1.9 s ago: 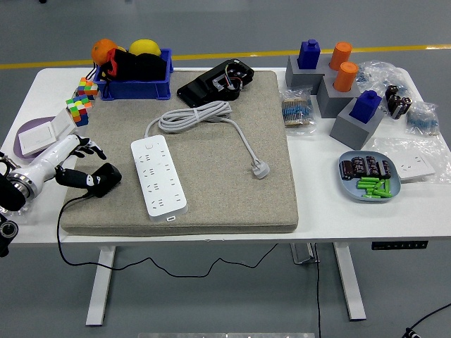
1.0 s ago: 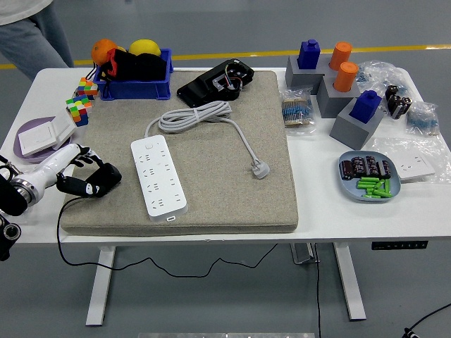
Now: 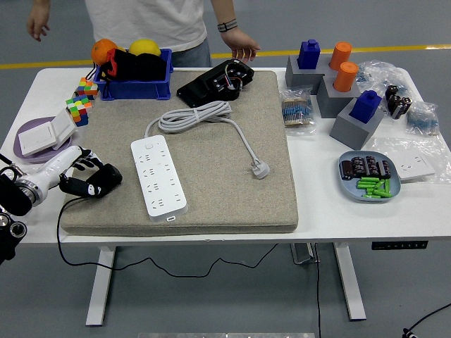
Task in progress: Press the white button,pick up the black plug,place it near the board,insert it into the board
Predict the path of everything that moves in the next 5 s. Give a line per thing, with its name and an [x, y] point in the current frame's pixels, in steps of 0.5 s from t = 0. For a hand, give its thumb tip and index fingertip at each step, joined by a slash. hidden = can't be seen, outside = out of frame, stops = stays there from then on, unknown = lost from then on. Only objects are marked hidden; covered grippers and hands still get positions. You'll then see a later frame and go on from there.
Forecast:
black plug adapter: [105, 180] [105, 180] [106, 180] [111, 173] [121, 164] [130, 166] [138, 169] [141, 171] [144, 172] [146, 166] [142, 170]
left robot hand: [105, 192]/[103, 169] [106, 190]/[104, 168] [108, 189]/[106, 167] [112, 182]/[111, 160] [122, 173]/[122, 150] [131, 173]/[133, 152] [139, 176]/[142, 155] [142, 179]/[147, 158] [146, 181]/[151, 159] [147, 175]/[153, 154] [149, 168]/[154, 133]
human hand on the left: [37, 37]/[39, 41] [71, 16]/[74, 20] [88, 15]/[91, 19] [99, 22]/[102, 28] [105, 30]/[105, 36] [108, 34]/[107, 40] [110, 34]/[109, 40] [112, 34]/[111, 41] [111, 35]/[108, 42] [106, 37]/[101, 42] [107, 33]/[108, 38]
human hand on the right: [234, 56]/[237, 61] [238, 65]/[250, 68] [240, 68]/[254, 70] stops

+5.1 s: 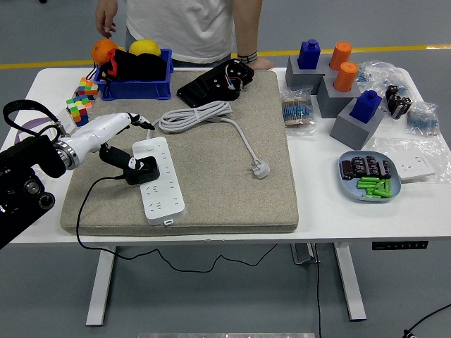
left robot hand: [149, 167]/[154, 129] [99, 108]/[77, 61] [42, 103]/[13, 67] [39, 108]/[12, 75] [40, 111]/[13, 80] [43, 112]/[17, 80] [47, 113]/[23, 81] [48, 111]/[25, 80] stops
human hand on the left: [108, 32]/[109, 37] [82, 14]/[85, 18] outside outside outside outside outside outside outside outside outside
human hand on the right: [240, 68]/[254, 70] [240, 60]/[245, 66] [118, 27]/[133, 25] outside outside outside outside outside outside outside outside

